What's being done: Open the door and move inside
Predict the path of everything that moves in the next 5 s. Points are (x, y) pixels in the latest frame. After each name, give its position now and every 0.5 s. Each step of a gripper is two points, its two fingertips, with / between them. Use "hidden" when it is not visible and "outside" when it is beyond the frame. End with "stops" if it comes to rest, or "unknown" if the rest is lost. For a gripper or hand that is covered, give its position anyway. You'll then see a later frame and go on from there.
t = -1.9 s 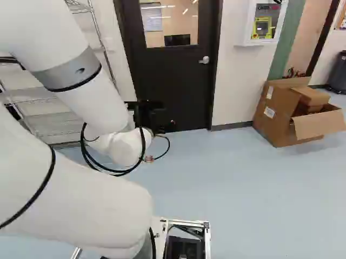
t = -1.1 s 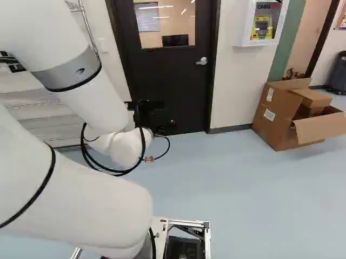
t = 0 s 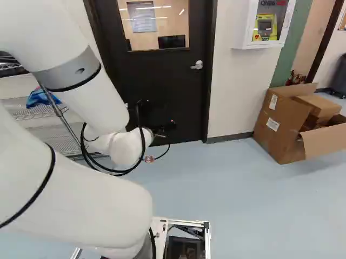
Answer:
dark door with window and silver lever handle: (159, 67) (156, 70) (153, 72) (148, 74) (144, 76) (140, 78) (139, 81) (137, 83) (134, 85) stops
black robot gripper: (172, 124)/(176, 125) (172, 124)/(176, 125) (172, 124)/(176, 125) (172, 124)/(176, 125) (172, 124)/(176, 125) (172, 124)/(176, 125) (172, 124)/(176, 125) (172, 124)/(176, 125) (172, 124)/(176, 125) (172, 124)/(176, 125) (173, 117)/(176, 117)

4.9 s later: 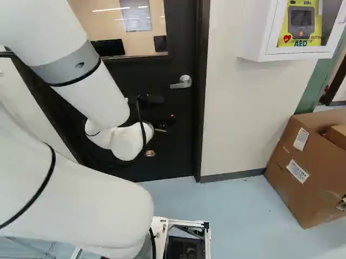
black robot gripper: (172, 119)/(176, 119) (173, 108)/(177, 109) (174, 100)/(177, 100) (174, 92)/(178, 92) (174, 84)/(178, 84) (173, 81)/(177, 82) (173, 80)/(177, 81) (172, 85)/(176, 86) (172, 91)/(176, 92) (173, 97)/(177, 98) (173, 101)/(177, 102)

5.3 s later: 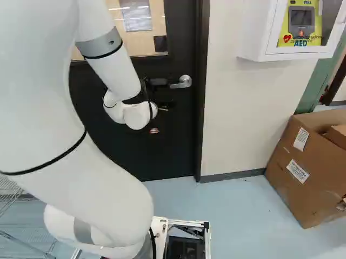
black robot gripper: (173, 103)/(177, 103) (174, 99)/(178, 99) (174, 92)/(178, 92) (176, 85)/(180, 85) (178, 78)/(182, 79) (181, 81)/(184, 81) (181, 86)/(185, 86) (180, 91)/(184, 91) (180, 95)/(184, 96) (181, 98)/(185, 98) (182, 98)/(185, 99)

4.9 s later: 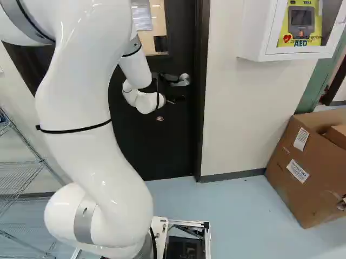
dark door with window and silver lever handle: (132, 85) (131, 85) (130, 84) (129, 83) (128, 82) (126, 81) (124, 80) stops
black robot gripper: (182, 98)/(185, 99) (182, 99)/(185, 101) (178, 99)/(181, 100) (172, 97)/(175, 98) (165, 94)/(169, 95) (160, 92)/(163, 92) (160, 91)/(164, 91) (162, 91)/(166, 92) (164, 92)/(167, 92) (166, 93)/(169, 94) (167, 94)/(170, 95)

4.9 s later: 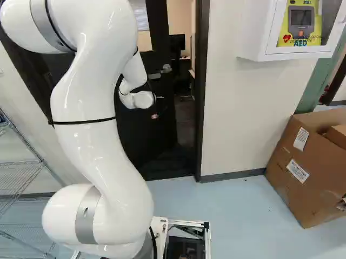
dark door with window and silver lever handle: (122, 79) (122, 79) (122, 79) (122, 79) (122, 79) (122, 79) (122, 79) (124, 79) (131, 79) (146, 78) (163, 77)
black robot gripper: (167, 94)/(170, 94) (168, 96)/(172, 97) (171, 99)/(174, 100) (175, 104)/(178, 104) (178, 107)/(182, 108) (182, 111)/(186, 112) stops

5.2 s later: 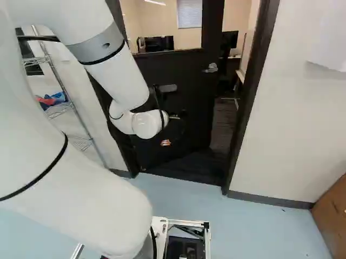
dark door with window and silver lever handle: (170, 77) (187, 78) (187, 79) (186, 80) (186, 82) (185, 84) (185, 86) stops

